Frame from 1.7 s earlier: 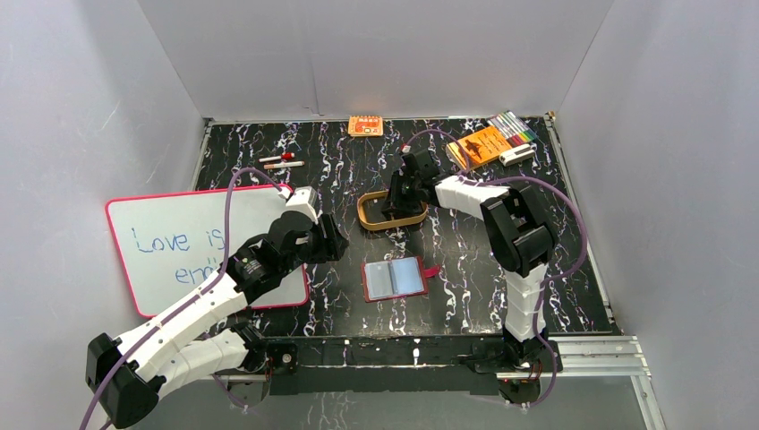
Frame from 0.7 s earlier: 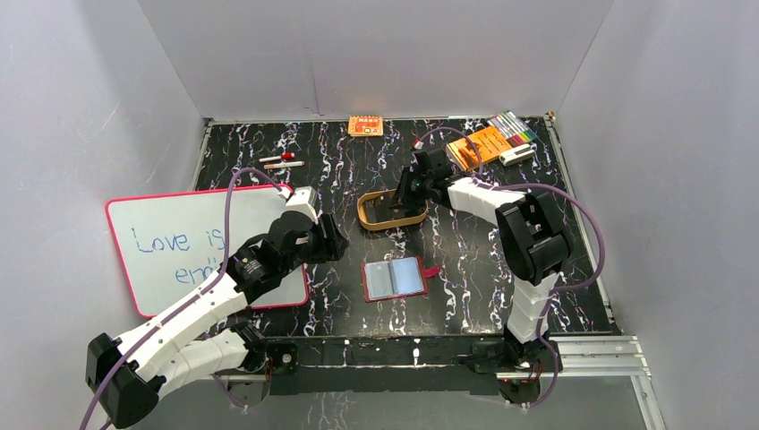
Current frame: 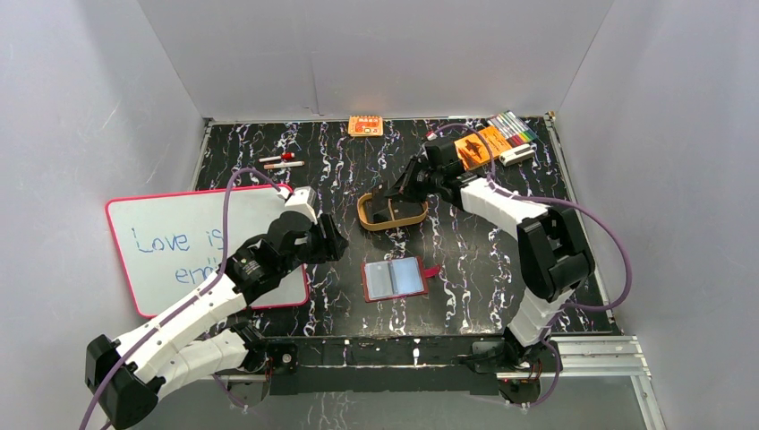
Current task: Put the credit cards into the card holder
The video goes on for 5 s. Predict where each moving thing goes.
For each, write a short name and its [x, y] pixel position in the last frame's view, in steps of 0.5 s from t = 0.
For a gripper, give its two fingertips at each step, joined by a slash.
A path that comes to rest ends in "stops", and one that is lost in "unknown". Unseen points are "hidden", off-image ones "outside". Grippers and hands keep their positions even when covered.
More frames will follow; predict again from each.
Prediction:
black credit card: [382, 200] [385, 193] [387, 189] [387, 190] [385, 194] [391, 217] [400, 240] [408, 254] [408, 266] [404, 274] [401, 275]
robot's left gripper: [327, 242]/[346, 241] [328, 238]/[347, 235] [331, 233]/[350, 230] [333, 232]/[352, 229] [335, 231]/[354, 227] [333, 227]/[351, 223] [346, 231]/[363, 231] [358, 241]/[374, 241] [358, 268]/[373, 266] [356, 277]/[368, 275] [354, 280]/[366, 278]
robot's right gripper: [387, 194]/[387, 194] [397, 195]/[397, 195] [397, 184]/[397, 184] [398, 190]/[398, 190] [396, 192]/[396, 192] [399, 207]/[399, 207] [409, 239]/[409, 239] [417, 251]/[417, 251] [416, 266]/[416, 266] [411, 271]/[411, 271] [407, 269]/[407, 269]

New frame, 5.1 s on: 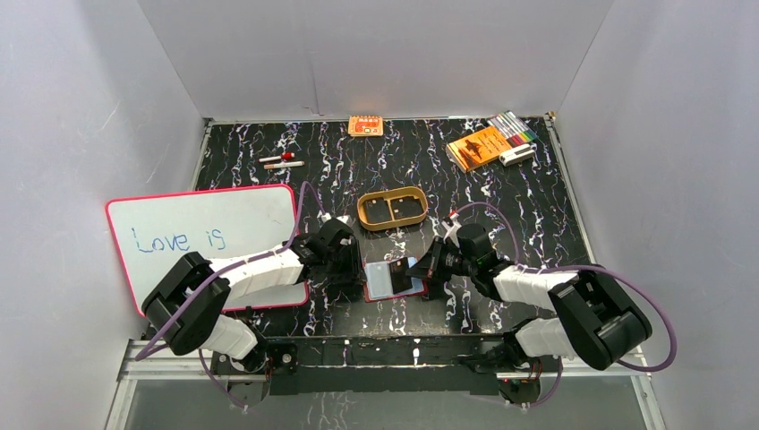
black credit card: [400, 276] [397, 277] [397, 278] [397, 277] [394, 278] [393, 279] [393, 279] [393, 279] [390, 279] [387, 280] [384, 280]
robot's right gripper: [407, 272]/[407, 272] [404, 273]/[404, 273] [404, 275]/[404, 275] [405, 274]/[405, 274] [401, 276]/[401, 276] [400, 277]/[400, 277] [402, 277]/[402, 277] [403, 277]/[403, 277] [398, 278]/[398, 278] [395, 278]/[395, 278] [388, 278]/[391, 280]

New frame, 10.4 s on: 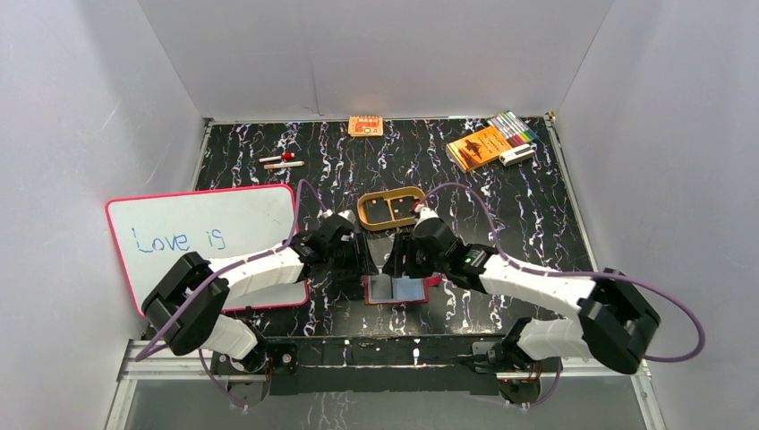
robot's left gripper: [361, 275]/[377, 272] [369, 264]/[386, 261] [376, 270]/[391, 268] [366, 262]/[381, 260] [345, 232]/[365, 231] [340, 231]/[361, 231] stops
robot's right gripper: [384, 269]/[401, 269] [417, 272]/[427, 273] [414, 274]/[424, 276] [401, 232]/[415, 233] [382, 203]/[399, 205] [378, 204]/[394, 205] [380, 205]/[389, 205] [377, 207]/[387, 207] [380, 207]/[383, 207] [383, 204]/[385, 204] [388, 202]/[389, 202]

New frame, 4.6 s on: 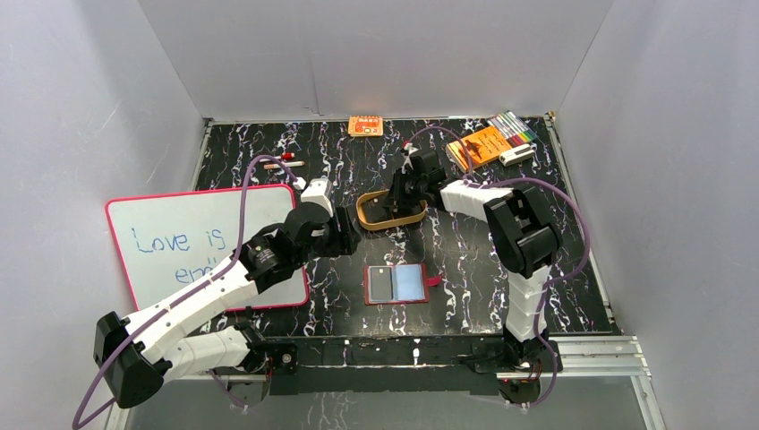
black credit card: [381, 209] [384, 208] [383, 203] [394, 193] [398, 190] [410, 211] [425, 256] [428, 276] [428, 279] [423, 283] [413, 285]
robot's left gripper: [339, 236]/[359, 235] [339, 236]/[359, 236] [339, 236]/[359, 236] [334, 236]/[354, 234] [333, 237]/[354, 235] [350, 242]/[369, 241] [367, 263]/[383, 262] [365, 273]/[379, 272] stops
robot's right gripper: [385, 204]/[387, 204] [388, 201]/[388, 202] [387, 195]/[387, 195] [406, 187]/[406, 187] [411, 182]/[411, 182] [415, 195]/[415, 195] [434, 262]/[434, 262] [432, 268]/[432, 268] [432, 272]/[432, 272] [427, 275]/[427, 275] [418, 276]/[418, 276]

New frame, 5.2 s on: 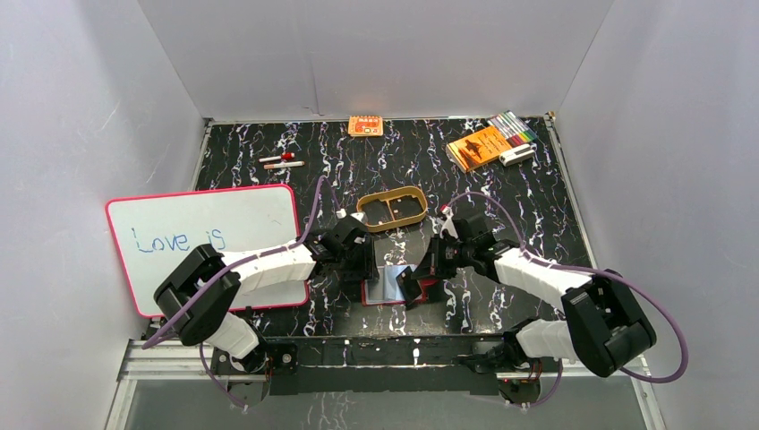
black credit card: [409, 285] [400, 287] [390, 288] [390, 284] [391, 278] [392, 277] [392, 278] [391, 279] [391, 280] [393, 278] [396, 274]
robot's left gripper: [364, 276]/[378, 276] [363, 277]/[378, 276] [364, 271]/[379, 270] [372, 274]/[376, 274] [370, 279]/[373, 279] [364, 277]/[366, 277] [354, 274]/[358, 274] [343, 278]/[346, 278] stops
robot's right gripper: [412, 276]/[412, 276] [400, 279]/[400, 279] [395, 279]/[395, 279] [391, 276]/[391, 276] [393, 272]/[393, 272] [400, 273]/[400, 273] [396, 270]/[396, 270] [395, 270]/[395, 270] [394, 272]/[394, 272] [401, 273]/[401, 273] [400, 265]/[400, 265]

